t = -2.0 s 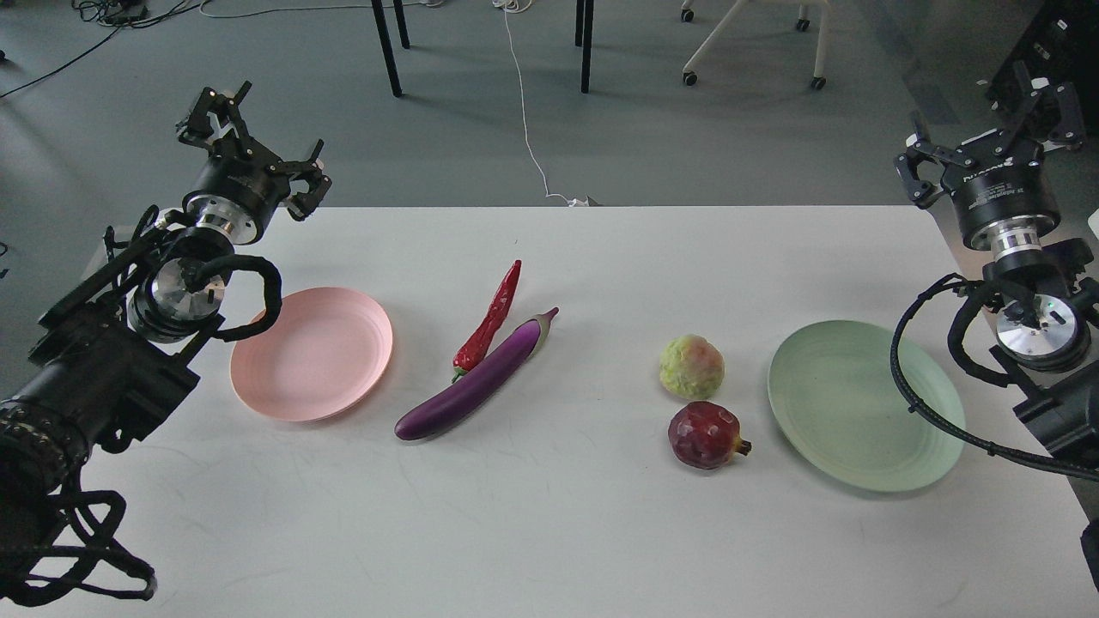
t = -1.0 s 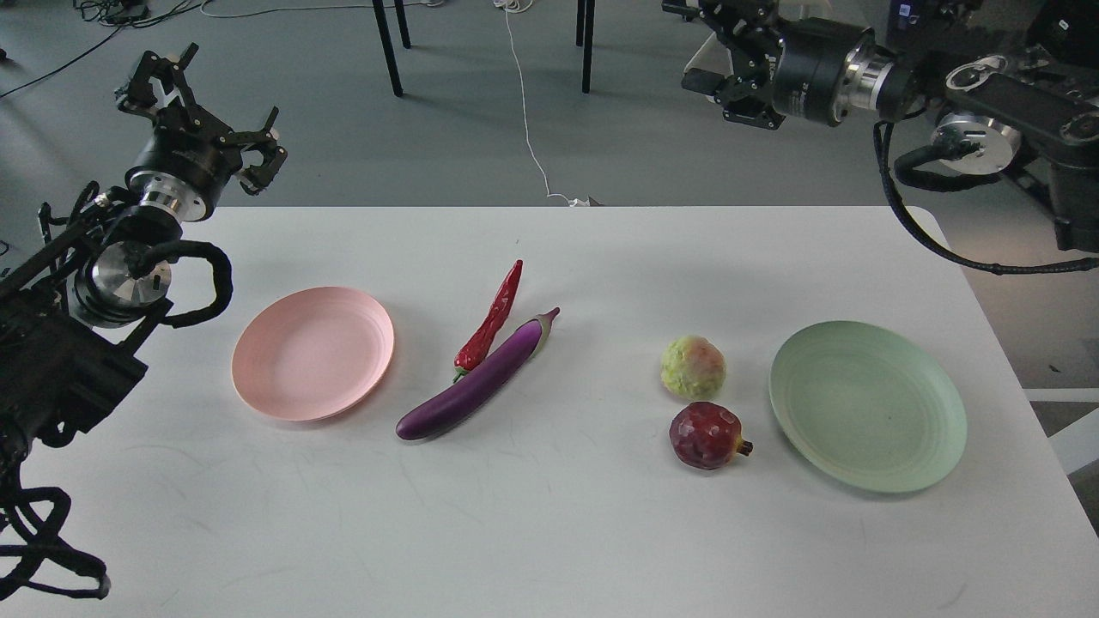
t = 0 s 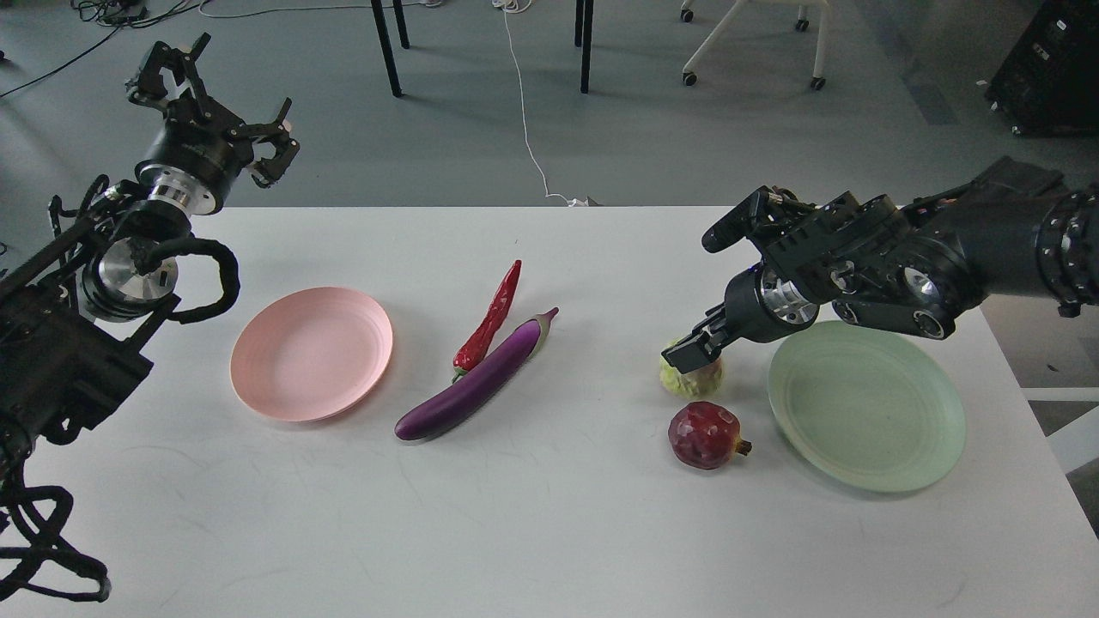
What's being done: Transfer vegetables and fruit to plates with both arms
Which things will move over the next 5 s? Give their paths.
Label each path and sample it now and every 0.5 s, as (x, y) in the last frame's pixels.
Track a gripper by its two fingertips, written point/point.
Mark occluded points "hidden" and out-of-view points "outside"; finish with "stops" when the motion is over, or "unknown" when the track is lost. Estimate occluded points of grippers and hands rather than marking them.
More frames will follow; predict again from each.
yellow-green fruit with red blush: (692, 367) (719, 320) (799, 317) (870, 369) (879, 372) stops
dark red pomegranate: (706, 434) (706, 434) (706, 434) (706, 434) (706, 434) (708, 436) (719, 404) (861, 400) (852, 442) stops
robot's left gripper: (211, 37)/(289, 94) (206, 36)/(284, 94) (190, 26)/(270, 86) (198, 30)/(277, 89) (193, 26)/(273, 86) (174, 23)/(256, 84) (160, 21)/(243, 82) (136, 0)/(225, 62) (159, 11)/(243, 74) (299, 85)/(324, 160) (480, 273)/(435, 272)
robot's right gripper: (679, 362)/(717, 327) (680, 360)/(700, 341) (839, 342)/(865, 327) (865, 368)/(923, 342) (687, 353)/(737, 323) (682, 444)/(722, 408) (704, 394)/(723, 376) (860, 421)/(898, 391) (822, 389)/(874, 365) (821, 82)/(852, 124) (959, 19)/(896, 94)

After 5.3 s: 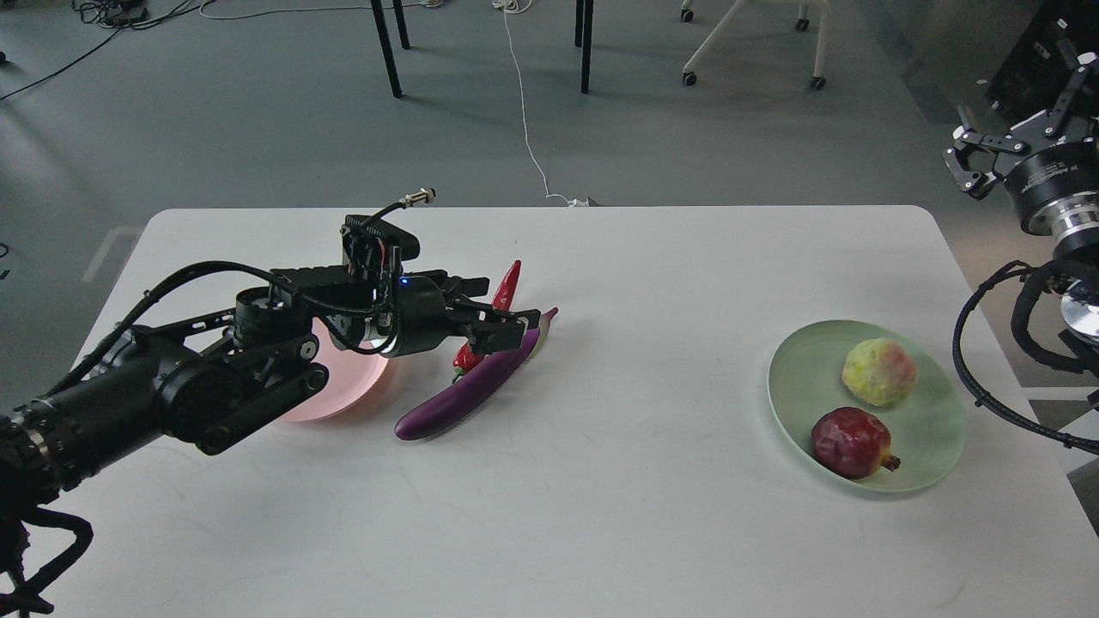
purple eggplant: (477, 381) (438, 352) (384, 312) (317, 329) (299, 359) stops
red chili pepper: (489, 323) (489, 323) (489, 324) (489, 324) (489, 324) (489, 324) (493, 324) (462, 296) (391, 320) (357, 357) (352, 364)
robot's left gripper: (543, 328)/(497, 301) (527, 395)/(508, 372) (500, 333)/(490, 322) (340, 338)/(317, 324) (366, 327)/(324, 303) (517, 317)/(487, 290) (482, 348)/(475, 341) (490, 317)/(486, 313) (348, 369)/(337, 358) (357, 378)/(318, 347) (361, 148)/(320, 174)
robot's right gripper: (1069, 53)/(973, 109) (1081, 64)/(982, 115) (1095, 61)/(994, 113) (1086, 55)/(984, 105) (1093, 48)/(990, 99) (1097, 52)/(993, 103) (1091, 53)/(989, 104) (1097, 51)/(994, 102) (1064, 46)/(963, 98) (1071, 38)/(968, 92) (1090, 4)/(982, 62)

